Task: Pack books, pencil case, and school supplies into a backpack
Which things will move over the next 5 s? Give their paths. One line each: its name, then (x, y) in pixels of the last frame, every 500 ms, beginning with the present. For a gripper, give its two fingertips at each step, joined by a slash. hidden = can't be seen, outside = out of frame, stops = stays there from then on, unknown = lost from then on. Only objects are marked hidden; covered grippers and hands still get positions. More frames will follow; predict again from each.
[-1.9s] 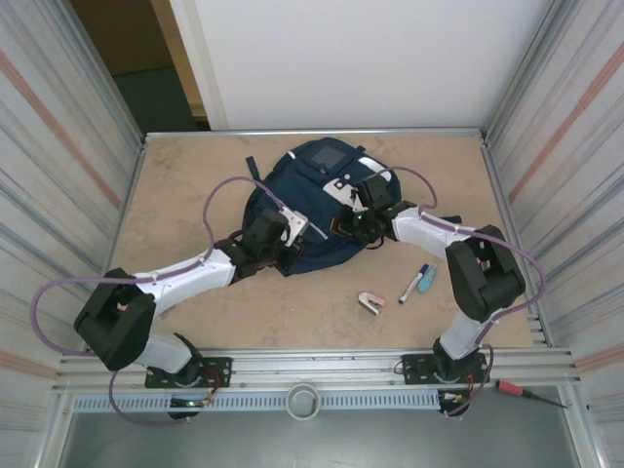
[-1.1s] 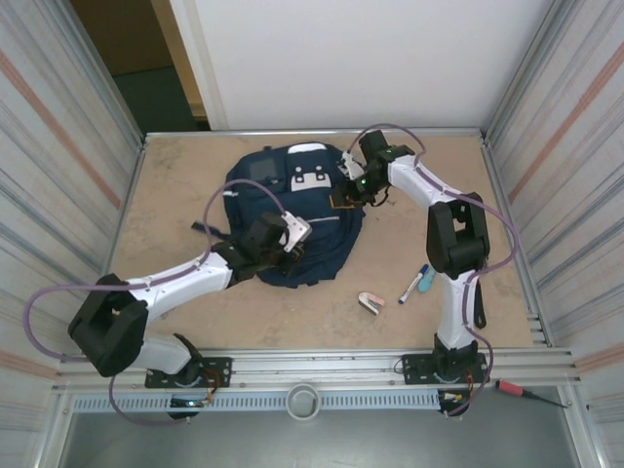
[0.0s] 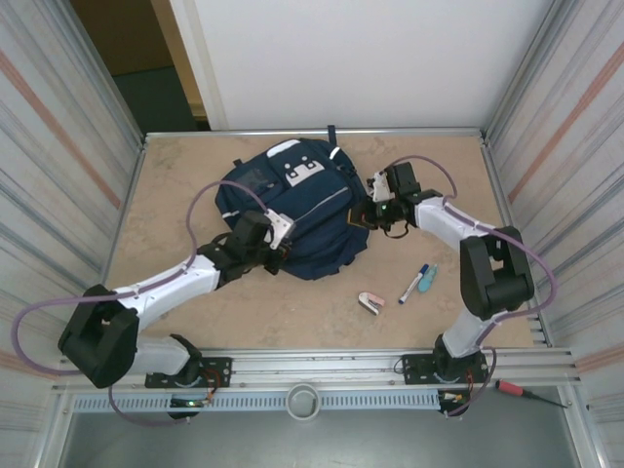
small pink stapler: (371, 302) (371, 302) (371, 302) (371, 302) (371, 302) (371, 302) (371, 302) (363, 301) (342, 248) (297, 207) (297, 207)
left gripper: (289, 252)/(283, 259) (304, 253)/(298, 261) (295, 246)/(291, 254) (302, 251)/(295, 262) (324, 234)/(316, 246) (319, 220)/(311, 231) (314, 211)/(308, 222) (312, 207)/(306, 218) (306, 193)/(303, 203) (303, 180)/(300, 191) (304, 181)/(301, 192)
right gripper: (350, 213)/(348, 222) (351, 218)/(348, 228) (364, 234)/(362, 244) (348, 236)/(347, 246) (345, 238)/(344, 248) (347, 252)/(346, 263) (352, 285)/(351, 300) (352, 291)/(354, 304) (337, 232)/(336, 243) (313, 182)/(308, 195) (371, 219)/(367, 233)

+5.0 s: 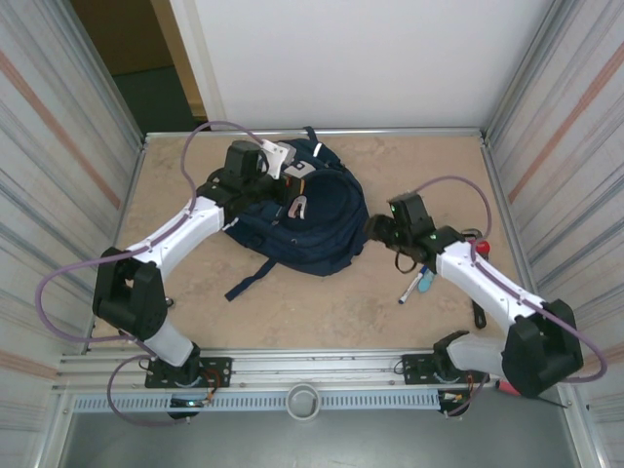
white marker with blue cap: (413, 284) hidden hidden (362, 217) (314, 201) stops
light blue highlighter: (427, 279) hidden hidden (427, 278) (427, 278) (427, 278) (427, 278) (424, 279) (379, 243) (356, 226) (334, 210)
left gripper: (304, 181)/(301, 192) (304, 185)/(301, 196) (304, 186)/(301, 196) (304, 186)/(301, 197) (304, 186)/(301, 197) (304, 186)/(301, 197) (304, 186)/(301, 197) (304, 186)/(301, 197) (304, 186)/(301, 197) (306, 190)/(303, 201) (308, 194)/(304, 205)
right gripper: (371, 219)/(367, 233) (400, 290)/(396, 301) (379, 255)/(375, 267) (359, 221)/(355, 233) (321, 185)/(316, 197) (349, 195)/(343, 208) (418, 256)/(409, 272) (420, 271)/(416, 280) (378, 235)/(373, 246) (364, 223)/(360, 234) (349, 212)/(346, 222)

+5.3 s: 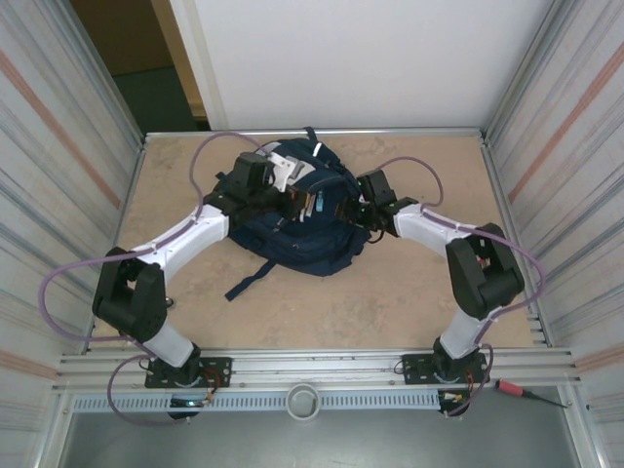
navy blue backpack: (294, 206) (305, 207) (308, 202) (306, 201) (307, 209) (307, 214) stops
left gripper: (309, 196)/(305, 208) (308, 246)/(299, 257) (300, 211)/(297, 246) (294, 215)/(291, 243) (307, 225)/(300, 240) (314, 230)/(305, 238) (318, 233)/(309, 242) (324, 240)/(315, 248) (322, 240)/(313, 247) (328, 238)/(319, 244) (333, 236)/(326, 242)
right gripper: (340, 205)/(337, 215) (365, 200)/(361, 211) (365, 183)/(362, 194) (363, 180)/(361, 191) (344, 204)/(342, 216) (329, 224)/(329, 238) (333, 229)/(332, 241) (348, 220)/(345, 232) (350, 219)/(347, 232) stops

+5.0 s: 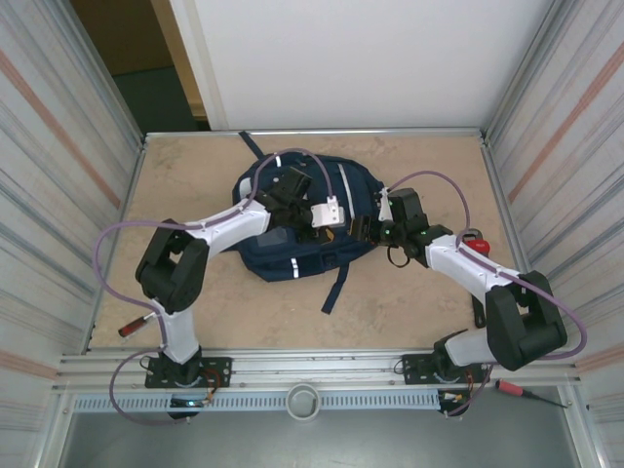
navy blue backpack: (308, 216) (308, 216) (308, 216) (308, 216) (308, 216) (308, 216) (302, 216) (297, 217) stops
left gripper: (333, 236)/(326, 242) (334, 227)/(326, 233) (332, 225)/(324, 232) (332, 225)/(323, 232) (332, 225)/(323, 232) (331, 225)/(323, 232) (312, 231)/(303, 238) (309, 238)/(301, 245) (317, 241)/(310, 248) (302, 238)/(294, 246) (296, 244)/(288, 253)
right gripper: (353, 220)/(350, 234) (346, 230)/(344, 245) (350, 226)/(349, 240) (349, 227)/(348, 241) (347, 228)/(346, 242) (346, 229)/(345, 243) (347, 232)/(346, 245) (341, 237)/(342, 249) (332, 239)/(334, 253) (333, 234)/(337, 248) (336, 231)/(339, 245)

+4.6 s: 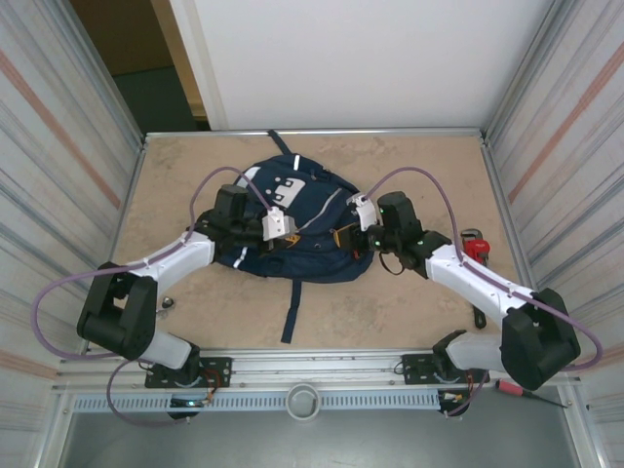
navy blue backpack: (296, 219) (294, 218) (291, 219) (287, 220) (284, 223) (283, 226) (282, 228) (281, 229) (280, 230) (282, 228) (284, 226)
left gripper: (299, 238)/(291, 246) (295, 246)/(288, 255) (291, 242)/(282, 252) (286, 239)/(276, 248) (300, 239)/(291, 248) (298, 238)/(288, 247) (285, 235)/(275, 245) (292, 234)/(281, 244) (298, 232)/(288, 242) (308, 235)/(297, 245) (288, 221)/(274, 240)
right gripper: (333, 233)/(338, 247) (336, 231)/(339, 245) (333, 230)/(336, 243) (330, 228)/(332, 242) (325, 230)/(327, 244) (326, 228)/(328, 242) (330, 223)/(332, 237) (328, 221)/(330, 234) (325, 218)/(328, 232) (341, 213)/(342, 227) (380, 202)/(379, 220)

